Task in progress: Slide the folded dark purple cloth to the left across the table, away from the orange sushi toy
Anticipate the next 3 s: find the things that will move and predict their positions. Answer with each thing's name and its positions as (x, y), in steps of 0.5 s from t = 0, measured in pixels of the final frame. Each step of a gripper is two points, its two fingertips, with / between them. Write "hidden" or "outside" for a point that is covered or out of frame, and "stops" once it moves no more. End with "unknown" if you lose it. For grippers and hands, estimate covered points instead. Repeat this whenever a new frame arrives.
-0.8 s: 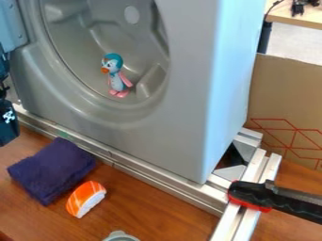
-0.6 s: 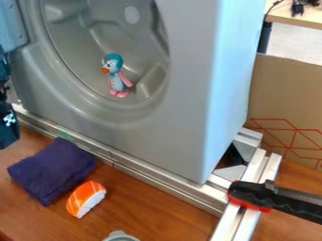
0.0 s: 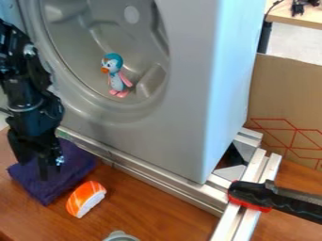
folded dark purple cloth: (52, 171) (52, 171) (52, 171) (52, 171) (49, 174) (19, 197) (5, 200)
black robot gripper: (24, 164)/(44, 180) (27, 152)/(48, 167) (33, 157)/(54, 170) (36, 166)/(56, 180) (33, 170)/(54, 184) (5, 190)/(24, 206) (0, 194)/(8, 210)

